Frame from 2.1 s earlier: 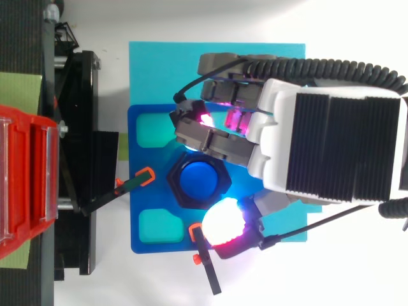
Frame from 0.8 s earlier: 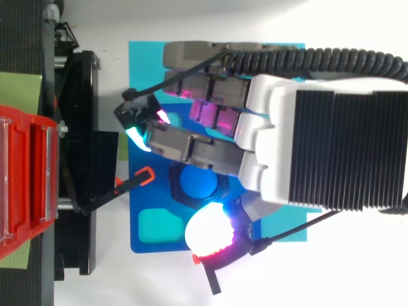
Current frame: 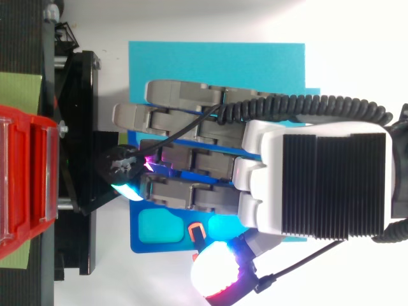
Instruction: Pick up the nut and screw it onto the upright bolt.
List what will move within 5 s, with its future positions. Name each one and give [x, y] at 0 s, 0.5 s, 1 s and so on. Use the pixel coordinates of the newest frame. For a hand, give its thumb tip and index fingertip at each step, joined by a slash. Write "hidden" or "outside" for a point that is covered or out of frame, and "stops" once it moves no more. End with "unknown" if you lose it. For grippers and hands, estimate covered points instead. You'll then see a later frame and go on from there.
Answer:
five-fingered robot hand: [201, 271]/[125, 189] [207, 268]/[138, 187] [210, 258]/[150, 185] [210, 254]/[151, 181] [211, 242]/[158, 164] [215, 218]/[191, 143] [220, 196]/[208, 123] [213, 223]/[178, 148] [207, 251]/[149, 174] [206, 258]/[146, 181] [209, 243]/[156, 168]

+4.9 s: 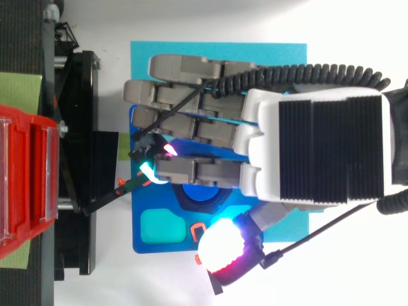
five-fingered robot hand: [208, 249]/[152, 173] [214, 220]/[174, 147] [217, 204]/[175, 124] [219, 198]/[172, 111] [210, 230]/[151, 139] [204, 252]/[146, 159] [202, 257]/[151, 164] [211, 229]/[181, 146] [223, 194]/[211, 125] [224, 192]/[186, 108] [218, 220]/[158, 127]

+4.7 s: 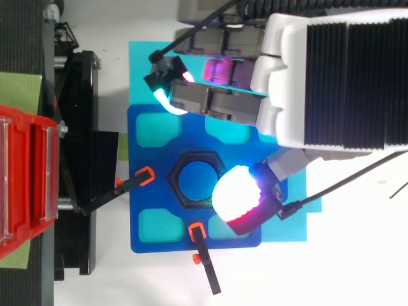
five-fingered robot hand: [222, 196]/[166, 102] [215, 236]/[153, 144] [209, 275]/[140, 186] [204, 305]/[132, 218] [208, 299]/[141, 208] [209, 285]/[145, 196] [214, 262]/[156, 176] [220, 238]/[173, 147] [231, 211]/[214, 136] [222, 228]/[185, 149] [213, 246]/[156, 161]

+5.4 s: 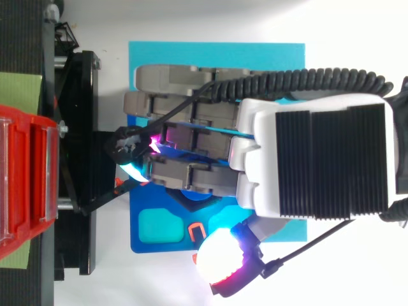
five-fingered robot hand: [207, 259]/[133, 171] [210, 257]/[143, 176] [217, 244]/[154, 163] [220, 229]/[171, 148] [224, 212]/[201, 140] [224, 196]/[172, 109] [214, 210]/[145, 123] [209, 237]/[147, 153] [210, 245]/[153, 162] [215, 228]/[168, 146] [220, 211]/[195, 139]

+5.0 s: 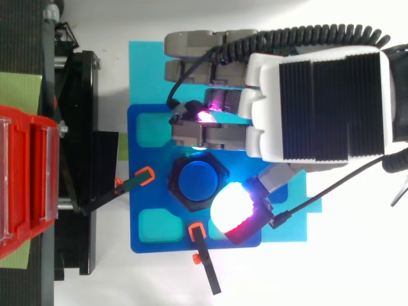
five-fingered robot hand: [220, 211]/[195, 139] [217, 207]/[166, 117] [202, 256]/[127, 174] [209, 252]/[140, 172] [216, 249]/[152, 170] [219, 228]/[171, 149] [227, 200]/[205, 128] [221, 207]/[162, 122] [217, 231]/[144, 145] [220, 244]/[150, 162] [225, 235]/[162, 154]

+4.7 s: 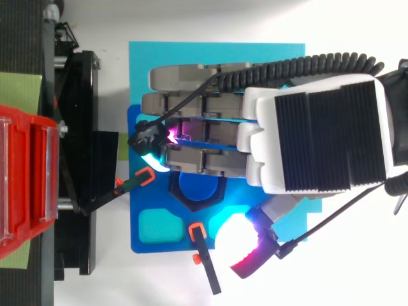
five-fingered robot hand: [224, 244]/[154, 161] [226, 229]/[168, 149] [231, 205]/[196, 133] [231, 195]/[181, 118] [226, 213]/[159, 130] [219, 243]/[152, 161] [220, 244]/[156, 163] [222, 231]/[169, 151] [225, 217]/[187, 142] [223, 212]/[180, 134] [219, 217]/[147, 129]

